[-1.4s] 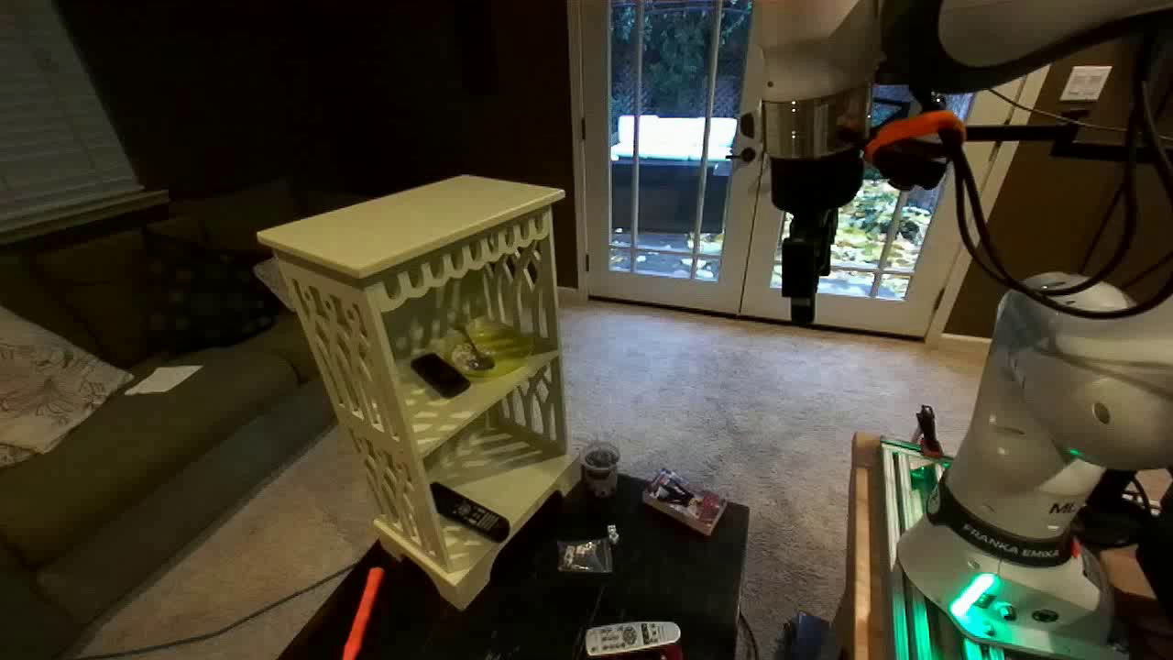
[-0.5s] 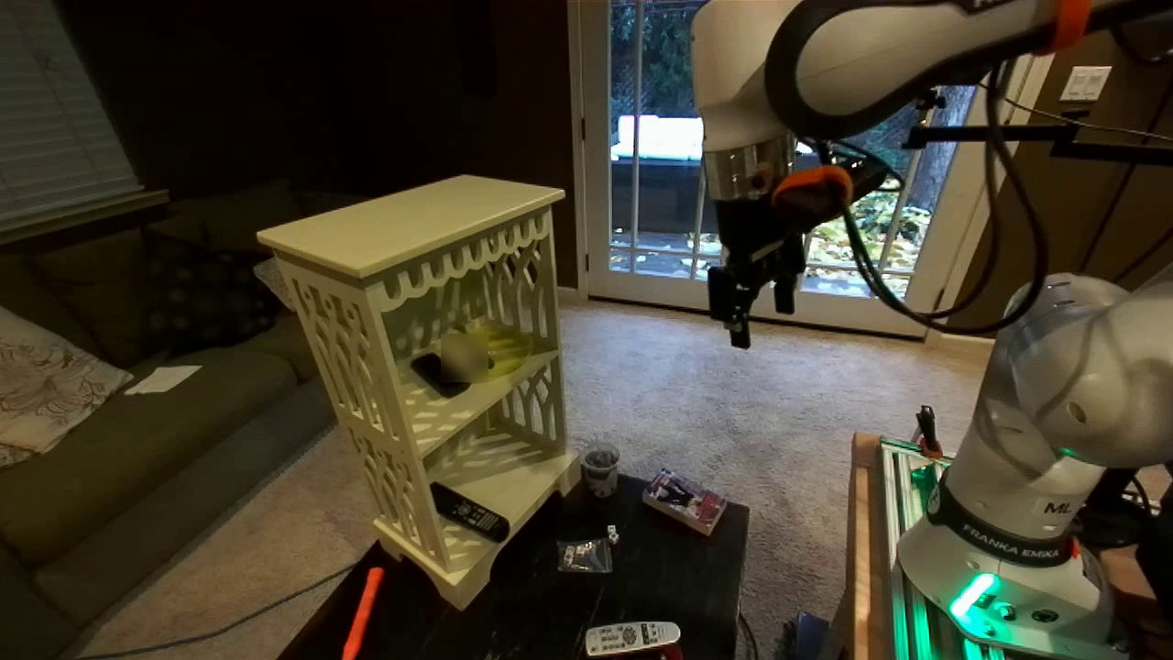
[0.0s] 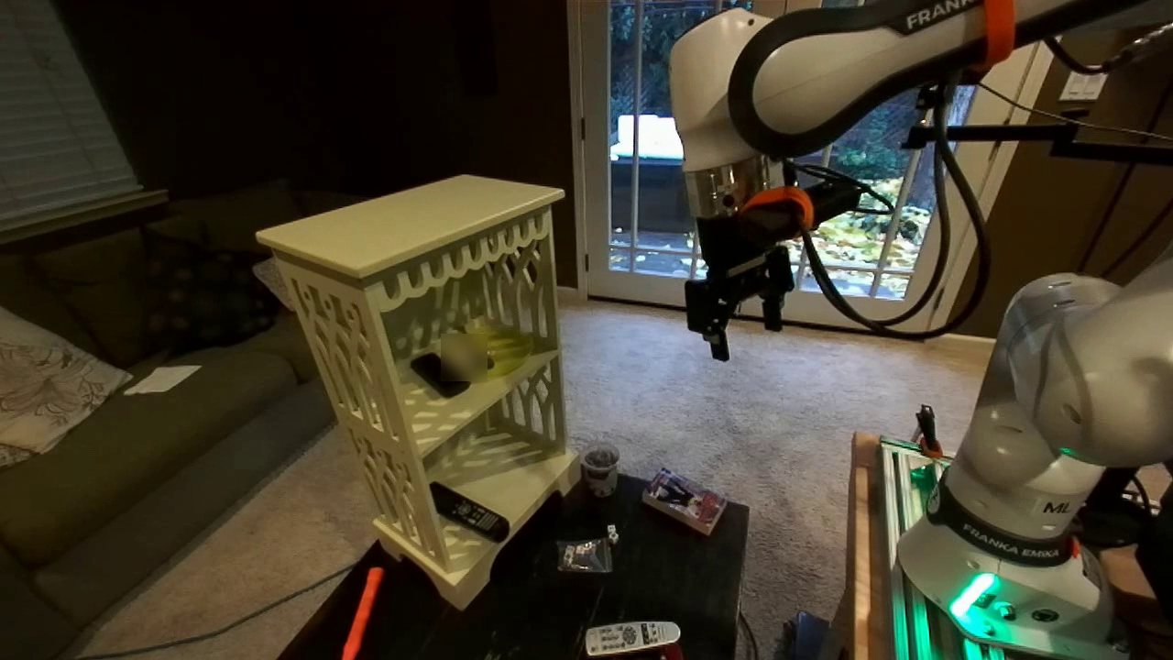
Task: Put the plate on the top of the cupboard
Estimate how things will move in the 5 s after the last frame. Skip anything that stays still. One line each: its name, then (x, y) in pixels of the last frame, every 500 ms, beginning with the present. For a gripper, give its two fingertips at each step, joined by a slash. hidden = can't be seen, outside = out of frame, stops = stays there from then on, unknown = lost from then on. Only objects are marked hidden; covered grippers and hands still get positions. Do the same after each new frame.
gripper: (771, 328)/(722, 355) (740, 360)/(683, 373) (720, 384)/(660, 392) (674, 374)/(619, 359) (623, 365)/(581, 334) (621, 378)/(585, 346) (596, 376)/(565, 341) (566, 378)/(538, 343) (535, 372)/(506, 335) (549, 384)/(520, 352) (538, 383)/(512, 350)

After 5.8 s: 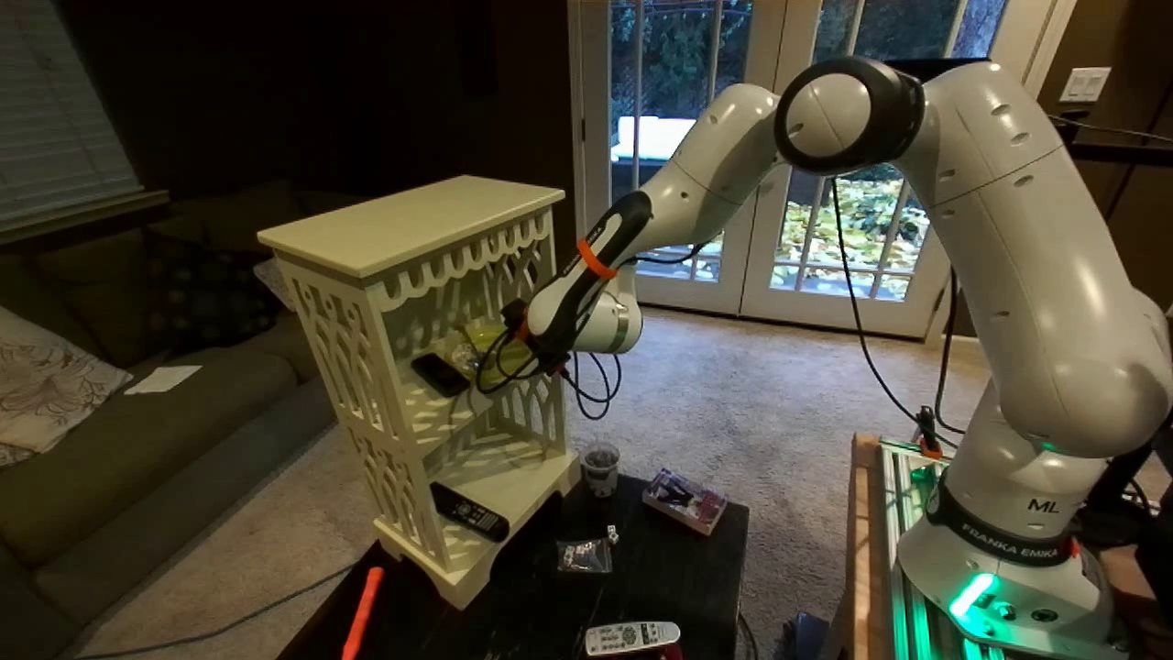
yellow-green plate: (491, 352) (489, 351) (484, 350) (482, 351) (482, 354) (489, 356) (512, 351) (527, 344) (532, 352) (541, 362) (572, 350)
metal spoon: (473, 348) (472, 347) (468, 345) (467, 347) (469, 350) (480, 352) (502, 348) (514, 342) (518, 351) (529, 364) (560, 352)
gripper: (533, 371)/(509, 342) (519, 364)/(506, 349) (518, 363)/(517, 362) (518, 363)/(517, 362) (519, 361)/(518, 360) (540, 365)/(539, 364) (565, 364)/(564, 363) (578, 355)/(577, 354) (575, 363)/(574, 362) (595, 377)/(594, 376) (640, 372)/(638, 371)

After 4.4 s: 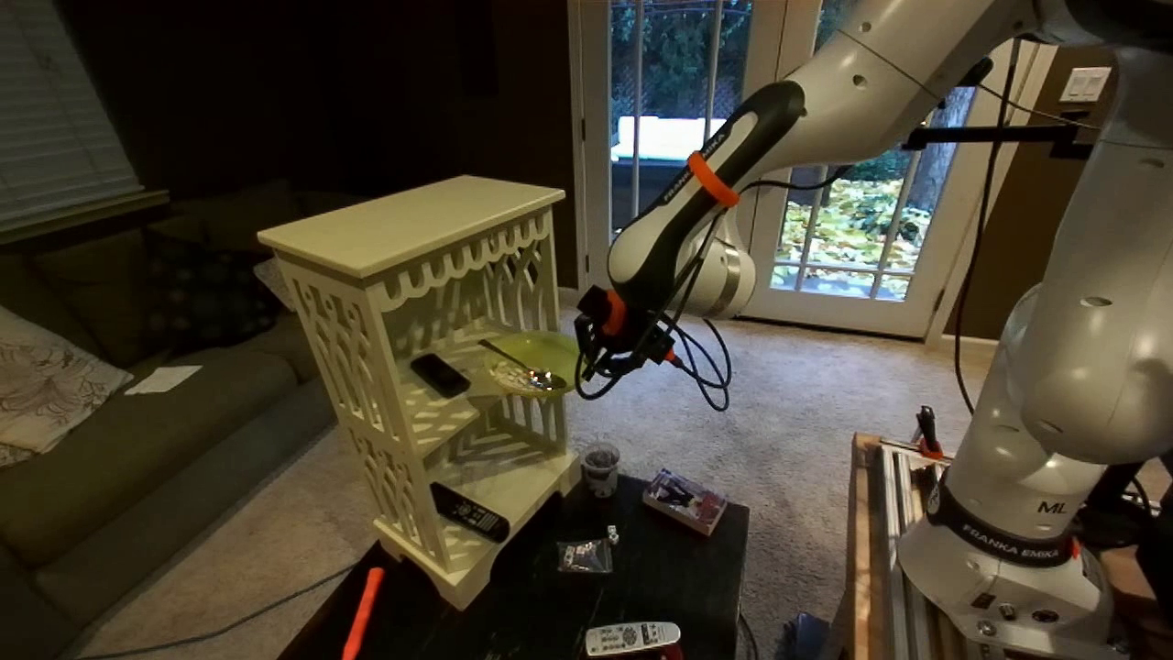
yellow-green plate: (535, 365) (566, 353) (597, 341) (621, 321) (636, 300) (640, 248) (638, 239) (648, 232) (649, 199) (613, 136) (587, 104)
metal spoon: (522, 367) (554, 355) (586, 343) (613, 320) (629, 299) (632, 246) (631, 237) (642, 230) (643, 197) (607, 132) (581, 101)
gripper: (587, 375)/(586, 374) (632, 375)/(631, 374) (649, 357)/(647, 356) (664, 336)/(663, 335) (677, 321)/(676, 320) (679, 266)/(677, 264) (677, 254)/(676, 253) (687, 248)/(686, 246) (693, 213)/(692, 212) (665, 144)/(664, 143) (635, 118)/(634, 117)

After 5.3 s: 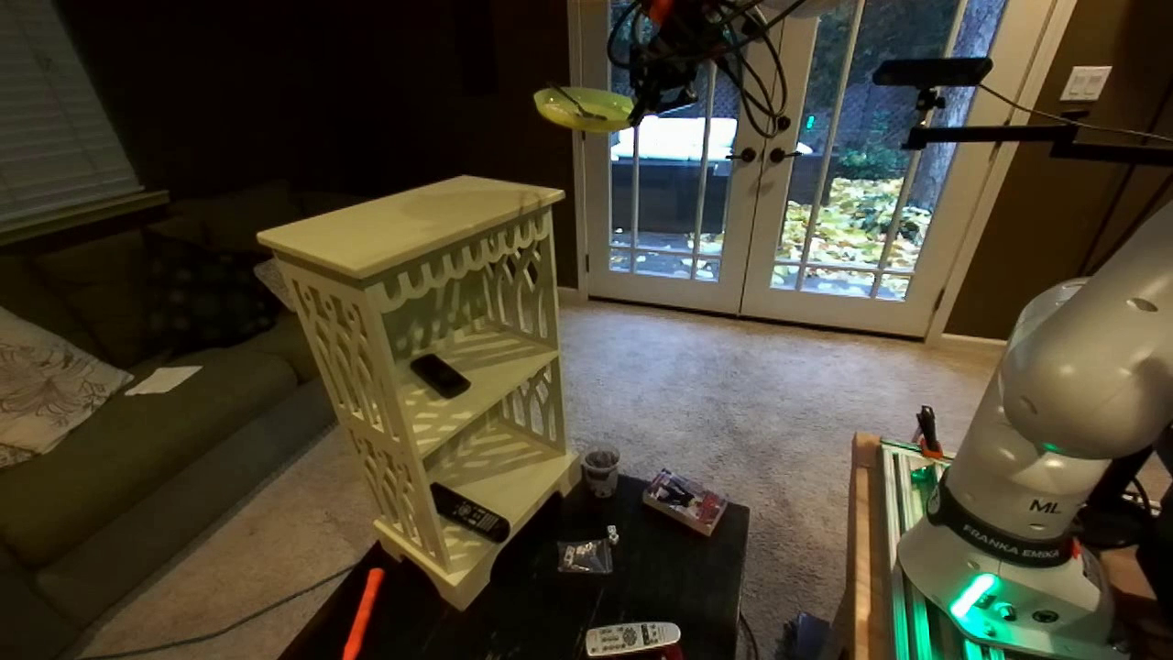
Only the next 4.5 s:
yellow-green plate: (585, 108) (528, 120) (476, 132) (470, 148) (463, 165) (468, 182) (475, 191) stops
metal spoon: (579, 106) (524, 116) (471, 128) (465, 145) (459, 161) (462, 177) (466, 187) stops
gripper: (634, 122)/(633, 121) (584, 126)/(583, 125) (534, 134)/(532, 133) (514, 141)/(512, 140) (518, 162)/(516, 161) (521, 183)/(520, 182) (528, 192)/(526, 191) (546, 164)/(521, 149) (576, 104)/(528, 70) (587, 96)/(537, 62)

